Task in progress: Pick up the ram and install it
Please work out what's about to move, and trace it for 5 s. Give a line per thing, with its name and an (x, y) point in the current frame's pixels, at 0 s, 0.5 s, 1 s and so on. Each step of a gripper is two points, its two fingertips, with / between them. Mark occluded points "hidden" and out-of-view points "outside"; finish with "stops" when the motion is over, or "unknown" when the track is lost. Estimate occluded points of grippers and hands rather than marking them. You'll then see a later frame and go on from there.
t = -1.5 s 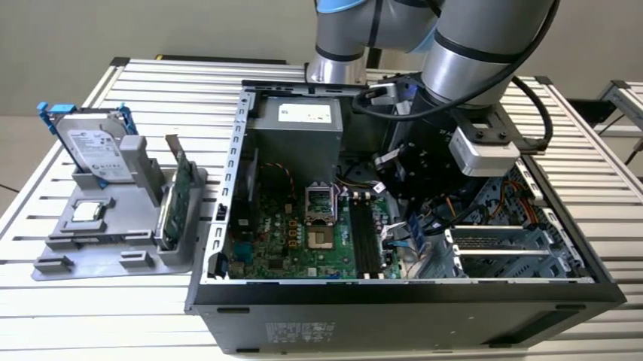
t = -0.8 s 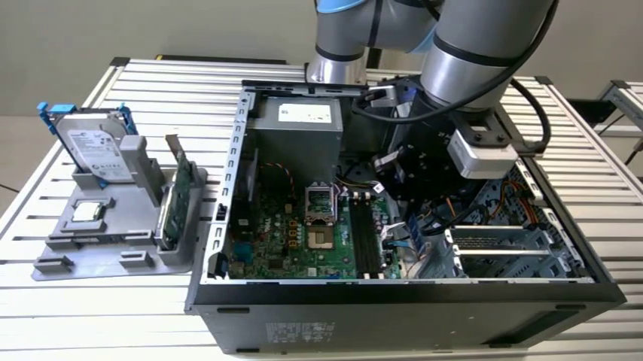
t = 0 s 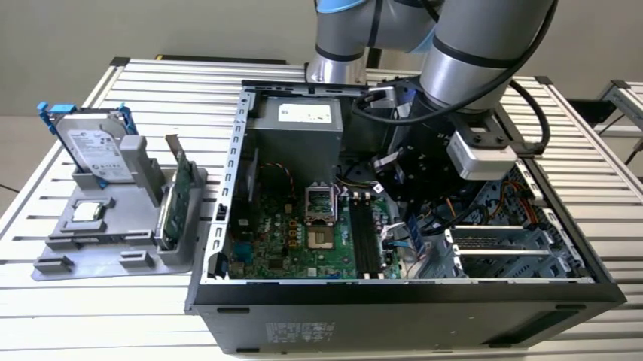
RAM stick: (412, 225) (410, 226) (407, 228) (405, 229) (401, 229) (397, 230) (394, 231) (392, 231) (390, 233) stops
gripper: (407, 217)/(407, 217) (405, 218)/(405, 218) (403, 220)/(403, 220) (400, 221)/(400, 221) (396, 222)/(396, 222) (393, 223)/(393, 223) (390, 222)/(390, 222) (388, 222)/(388, 222) (387, 224)/(387, 224) stops

